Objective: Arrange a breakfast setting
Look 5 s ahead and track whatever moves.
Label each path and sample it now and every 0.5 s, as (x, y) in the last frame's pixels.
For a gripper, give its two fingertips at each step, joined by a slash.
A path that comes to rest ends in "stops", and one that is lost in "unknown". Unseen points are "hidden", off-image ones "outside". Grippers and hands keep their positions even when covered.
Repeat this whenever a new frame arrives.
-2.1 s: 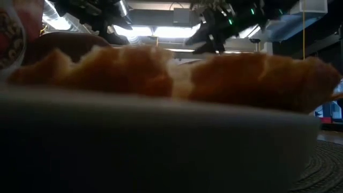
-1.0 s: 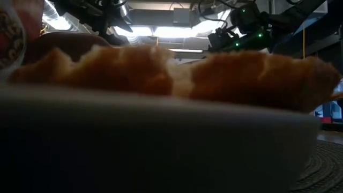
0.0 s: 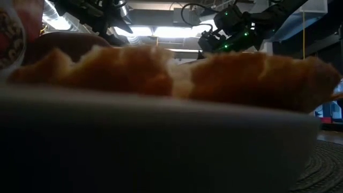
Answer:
small spoon: hidden hidden hidden (186, 46) (184, 38) (175, 29) (163, 29) (159, 31) hidden hidden hidden
left gripper: (133, 33)/(127, 47) (133, 34)/(127, 47) (133, 34)/(127, 47) (142, 19)/(137, 27) (151, 16)/(146, 28) (166, 10)/(160, 28) (169, 13)/(164, 32) (162, 18)/(160, 27) (153, 29)/(149, 37) (143, 40)/(137, 46) (134, 51)/(126, 55)
right gripper: (193, 67)/(197, 71) (192, 65)/(196, 68) (183, 58)/(187, 60) (181, 33)/(185, 36) (180, 14)/(183, 18) (172, 14)/(174, 17) (162, 15)/(165, 18) (159, 16)/(162, 19) (165, 11)/(168, 14) (170, 6)/(174, 9) (176, 1)/(180, 4)

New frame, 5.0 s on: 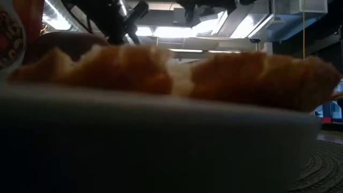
left gripper: (134, 51)/(126, 55) (134, 55)/(125, 59) (134, 59)/(124, 62) (132, 64)/(121, 67) (127, 69)/(116, 71) (123, 72)/(113, 75) (124, 72)/(113, 75) (126, 72)/(116, 75) (129, 72)/(117, 75) (128, 73)/(114, 75) (126, 75)/(108, 77)
right gripper: (176, 1)/(180, 4) (182, 3)/(187, 6) (189, 4)/(193, 8) (198, 12)/(201, 15) (199, 14)/(202, 16) stops

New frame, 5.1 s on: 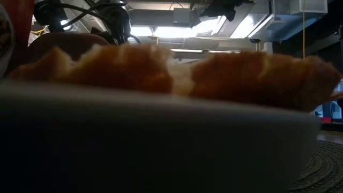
left gripper: (126, 75)/(107, 78) (126, 66)/(109, 71) (148, 39)/(139, 42) outside outside (104, 10)/(98, 12) (95, 29)/(90, 33) (78, 48)/(72, 51) (70, 56)/(65, 59) (67, 59)/(62, 62) (67, 59)/(62, 62)
right gripper: (199, 14)/(202, 17) (198, 5)/(201, 7) outside outside outside outside (273, 15)/(276, 19) (271, 36)/(274, 40) (272, 49)/(275, 52) (274, 55)/(277, 59) (274, 55)/(277, 59)

